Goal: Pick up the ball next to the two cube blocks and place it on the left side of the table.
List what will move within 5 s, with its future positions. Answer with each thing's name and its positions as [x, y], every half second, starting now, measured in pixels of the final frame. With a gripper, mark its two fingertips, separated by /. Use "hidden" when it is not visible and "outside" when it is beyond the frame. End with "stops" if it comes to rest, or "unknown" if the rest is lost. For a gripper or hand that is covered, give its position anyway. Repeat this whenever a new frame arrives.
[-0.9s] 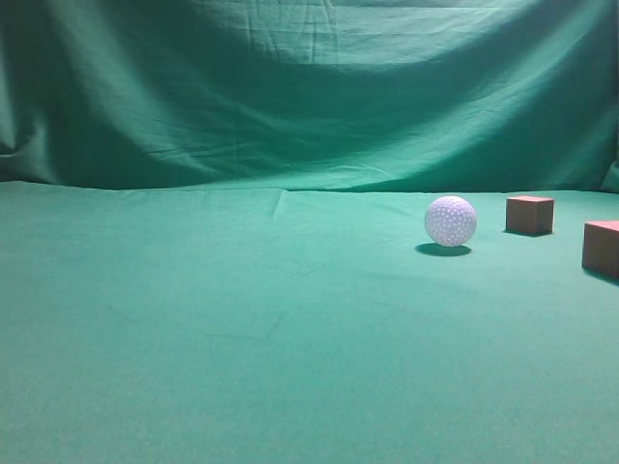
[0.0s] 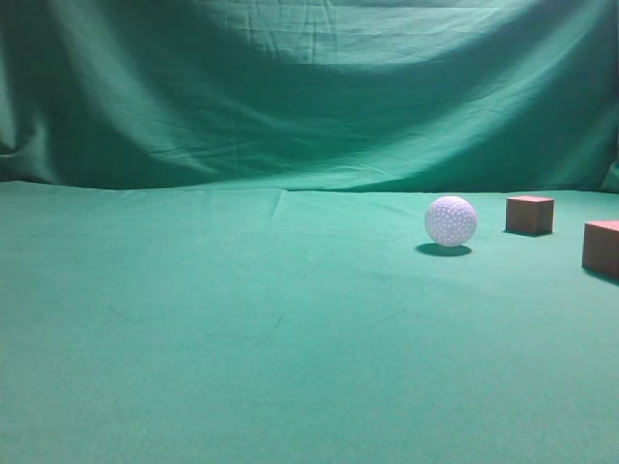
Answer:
white dimpled ball: [451, 221] [451, 221] [451, 221] [451, 221] [451, 221] [459, 220] [415, 148] [216, 95] [33, 161] [0, 211] [0, 211]
robot's right gripper: outside outside outside [590, 42]/[605, 46] [441, 156]/[502, 165] [421, 221]/[466, 222] [405, 183]/[431, 185] [181, 33]/[208, 43] outside outside outside/[41, 69]

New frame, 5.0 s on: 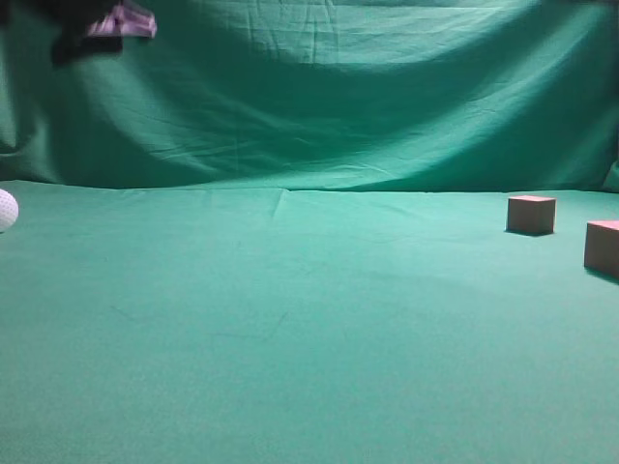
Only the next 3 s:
robot's right gripper: outside/[45, 48] outside outside stops

